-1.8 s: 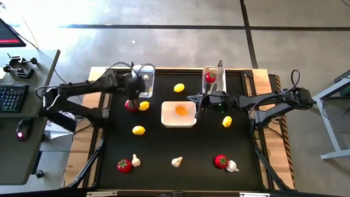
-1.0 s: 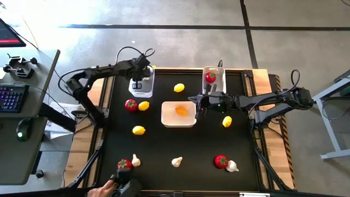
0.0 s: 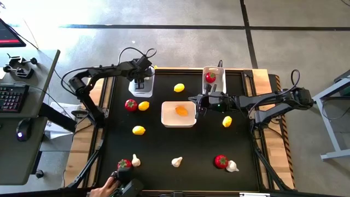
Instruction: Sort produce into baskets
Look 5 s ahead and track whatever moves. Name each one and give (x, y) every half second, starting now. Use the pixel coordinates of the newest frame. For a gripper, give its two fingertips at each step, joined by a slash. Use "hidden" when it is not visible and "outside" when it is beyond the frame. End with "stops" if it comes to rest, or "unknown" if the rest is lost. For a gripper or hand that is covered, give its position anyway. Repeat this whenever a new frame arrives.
yellow lemon: (143, 106) (143, 106) (143, 106) (143, 106) (143, 106) (143, 106) (143, 106) (145, 106) (152, 103) (161, 102) (169, 104)
left gripper: (143, 67)/(150, 76) (142, 73)/(147, 81) (140, 79)/(144, 86) (139, 88)/(142, 96) (139, 97)/(140, 106) (146, 101)/(147, 109) (147, 101)/(150, 109) (149, 101)/(151, 109) (155, 98)/(157, 106) (165, 96)/(166, 105) (172, 98)/(172, 107)
right gripper: (188, 97)/(189, 99) (187, 98)/(187, 100) (186, 99)/(186, 101) (179, 98)/(179, 104) (173, 97)/(171, 107) (175, 98)/(174, 108) (176, 99)/(174, 108) (176, 99)/(175, 109) (183, 97)/(181, 107) (192, 94)/(189, 104) (194, 94)/(192, 103)

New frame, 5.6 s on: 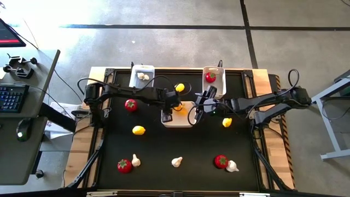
yellow lemon: (177, 107) (177, 108) (173, 108) (171, 108) stops
red tomato: (125, 166) (125, 166) (125, 166) (125, 166) (125, 166) (125, 166) hidden hidden hidden hidden (139, 140)
left gripper: (179, 101)/(179, 111) (179, 101)/(179, 111) (179, 99)/(180, 108) (160, 111)/(164, 123) (147, 130)/(148, 143) (137, 154)/(133, 167) (135, 160)/(131, 172) (134, 161)/(132, 174) (136, 154)/(134, 169) (140, 142)/(139, 158) (144, 131)/(143, 148)
right gripper: (195, 94)/(192, 103) (195, 94)/(192, 103) (195, 95)/(192, 104) (195, 95)/(192, 104) (195, 95)/(192, 105) (196, 96)/(193, 105) (196, 96)/(193, 106) (196, 96)/(193, 106) (191, 99)/(188, 108) (184, 104)/(181, 113) (177, 108)/(173, 117)

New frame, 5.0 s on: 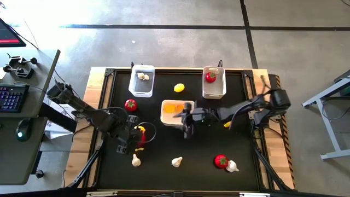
red tomato: (139, 140) (141, 136) (141, 135) (142, 134) (143, 134) (143, 132) (144, 132) stops
left gripper: (144, 131)/(143, 148) (147, 129)/(145, 144) (147, 128)/(147, 142) (148, 127)/(147, 141) (149, 126)/(148, 141) (149, 125)/(149, 138) (150, 125)/(149, 138) (150, 125)/(150, 138) (150, 124)/(150, 138) (151, 123)/(150, 137) (151, 121)/(150, 137)
right gripper: (177, 108)/(173, 117) (163, 122)/(162, 132) (153, 128)/(154, 140) (151, 129)/(153, 140) (151, 127)/(153, 135) (150, 125)/(152, 137) (149, 124)/(150, 138) (148, 123)/(149, 137) (145, 124)/(147, 137) stops

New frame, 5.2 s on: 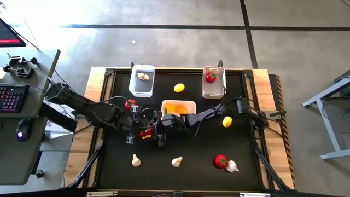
red tomato: (147, 131) (153, 117) (164, 101) (189, 83) (206, 80) (213, 79) (214, 78) (214, 79) (214, 80) stops
left gripper: (151, 120)/(150, 136) (144, 112)/(144, 126) (137, 104)/(138, 116) (133, 96)/(135, 106) (133, 94)/(135, 102) stops
right gripper: (145, 125)/(146, 137) (151, 111)/(151, 123) (162, 95)/(161, 107) (188, 78)/(186, 89) (205, 75)/(202, 86) (211, 74)/(208, 85) (212, 73)/(209, 85) (212, 74)/(209, 85) (212, 74)/(210, 86) stops

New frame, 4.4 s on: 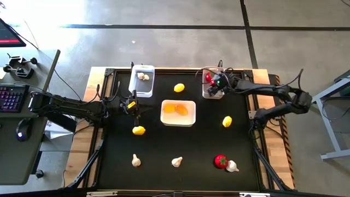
right gripper: (213, 76)/(211, 88) (213, 76)/(211, 88) (213, 76)/(211, 88) (213, 76)/(211, 89) (213, 77)/(211, 90) (211, 75)/(209, 88) (212, 76)/(210, 89) (212, 77)/(211, 90) (211, 74)/(210, 87) (210, 77)/(207, 89) (209, 96)/(206, 107)

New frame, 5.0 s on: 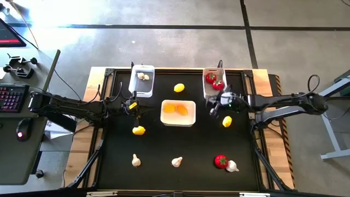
large white garlic bulb: (232, 166) (232, 166) (232, 166) (232, 166) (232, 166) (232, 166) (232, 166) (232, 165) (230, 155) (218, 124) (193, 106)
right gripper: (209, 96)/(206, 107) (211, 114)/(208, 123) (221, 130)/(219, 144) (227, 146)/(225, 161) (230, 157)/(228, 172) (229, 159)/(229, 173) (229, 161)/(229, 172) (228, 160)/(229, 170) (228, 150)/(228, 160) (220, 120)/(217, 130) (195, 102)/(192, 112)

